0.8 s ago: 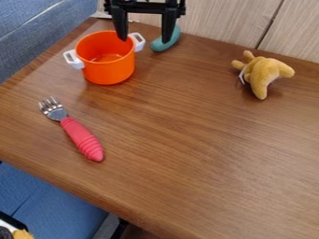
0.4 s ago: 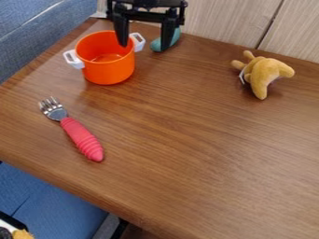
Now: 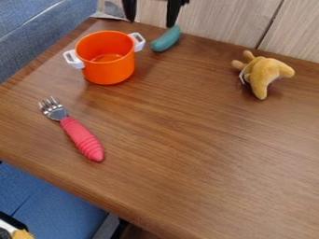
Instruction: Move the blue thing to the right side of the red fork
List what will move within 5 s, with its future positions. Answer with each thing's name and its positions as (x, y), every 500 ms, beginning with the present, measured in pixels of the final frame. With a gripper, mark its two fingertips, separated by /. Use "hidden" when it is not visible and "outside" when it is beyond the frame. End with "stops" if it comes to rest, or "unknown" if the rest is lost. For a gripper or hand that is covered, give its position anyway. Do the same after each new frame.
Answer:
teal toy cucumber: (166, 39) (166, 39) (166, 39) (164, 38) (180, 39) (183, 26) (180, 60) (159, 126) (160, 134) stops
black robot gripper: (132, 22)/(169, 27) (139, 26)/(174, 31) (148, 36)/(177, 40) (154, 43)/(174, 47) (170, 44)/(189, 48) (171, 31)/(192, 34) (168, 64)/(191, 73) (147, 127)/(166, 139) (149, 136)/(170, 150) (140, 115)/(171, 133) (135, 102)/(171, 122)

